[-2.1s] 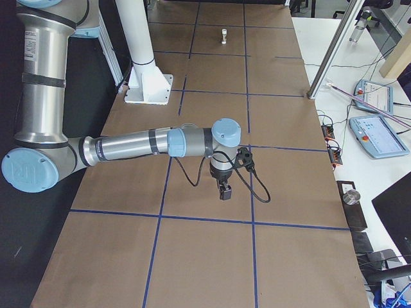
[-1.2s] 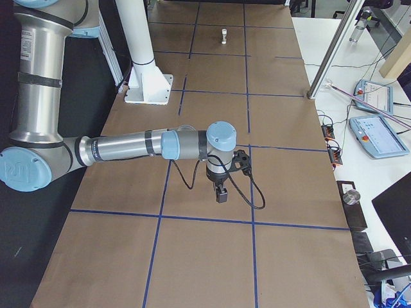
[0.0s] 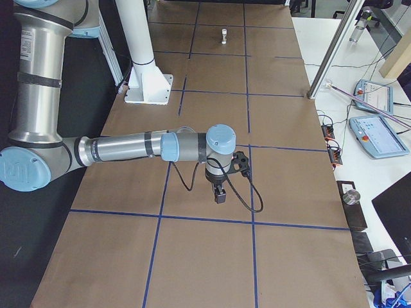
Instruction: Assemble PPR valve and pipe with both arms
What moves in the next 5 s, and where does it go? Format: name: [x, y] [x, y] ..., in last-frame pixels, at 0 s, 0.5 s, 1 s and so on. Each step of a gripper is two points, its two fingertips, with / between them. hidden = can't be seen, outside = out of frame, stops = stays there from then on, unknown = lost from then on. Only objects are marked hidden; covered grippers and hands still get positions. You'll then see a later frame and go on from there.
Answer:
white PPR valve: [224, 37] [224, 37] [224, 37] [224, 37] [224, 37] [224, 37] [224, 37] [225, 37] [227, 39] [225, 52] [222, 68]
robot's left gripper: outside/[217, 2] [222, 13]/[220, 18] [223, 23]/[222, 29] [223, 27]/[222, 33] [224, 30]/[222, 36] [224, 32]/[222, 37] [223, 33]/[222, 37] [223, 34]/[223, 37] [226, 35]/[225, 37] [228, 43]/[228, 45] [221, 62]/[221, 64]

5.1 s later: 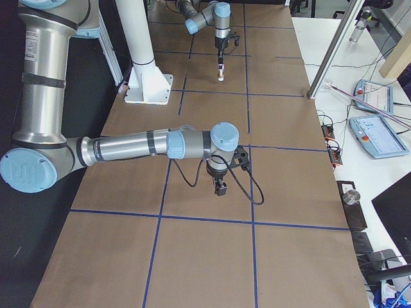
white PPR valve: [221, 73] [220, 79] [219, 85] stops
robot's left gripper: [221, 67]/[220, 70] [221, 77]/[220, 80] [219, 80]/[218, 83] [218, 81]/[218, 84] [218, 81]/[218, 84] [218, 77]/[217, 84] [217, 69]/[217, 75] [218, 66]/[218, 71] stops
robot's right gripper: [210, 172]/[217, 192] [210, 171]/[217, 191] [210, 170]/[217, 190] [210, 170]/[217, 190] [210, 170]/[217, 190] [212, 163]/[218, 182] [216, 153]/[219, 169] [213, 161]/[216, 177] [212, 164]/[214, 180] [215, 164]/[217, 178] [216, 167]/[217, 174]

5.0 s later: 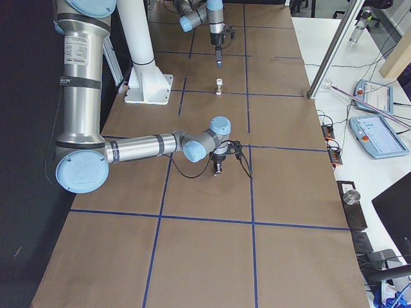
small metal pipe fitting: [218, 172] [218, 157] [218, 124] [218, 90] [218, 76] stops
robot's left gripper: [219, 64]/[219, 69] [220, 58]/[220, 62] [217, 50]/[217, 53] [216, 48]/[215, 51] stops
robot's right gripper: [216, 167]/[217, 174] [218, 153]/[218, 158] [222, 105]/[221, 109] [220, 76]/[218, 80] [218, 73]/[217, 77] [220, 74]/[218, 78] [220, 75]/[218, 79] [220, 76]/[218, 80] [220, 77]/[219, 81] stops

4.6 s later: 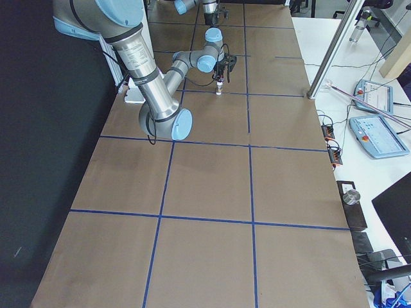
robot's left gripper: [214, 46]/[214, 49] [214, 46]/[214, 49] [213, 43]/[213, 47] [216, 34]/[213, 40] [228, 17]/[223, 21] [232, 2]/[228, 7] outside/[223, 1] outside/[221, 1] stops
robot's right gripper: [221, 78]/[219, 82] [223, 73]/[218, 83] [222, 70]/[217, 83] [227, 93]/[223, 108] [231, 143]/[232, 160] [225, 193]/[229, 215] [221, 213]/[227, 237] [211, 213]/[216, 238] [194, 205]/[199, 229] [193, 199]/[199, 222] [194, 199]/[200, 221]

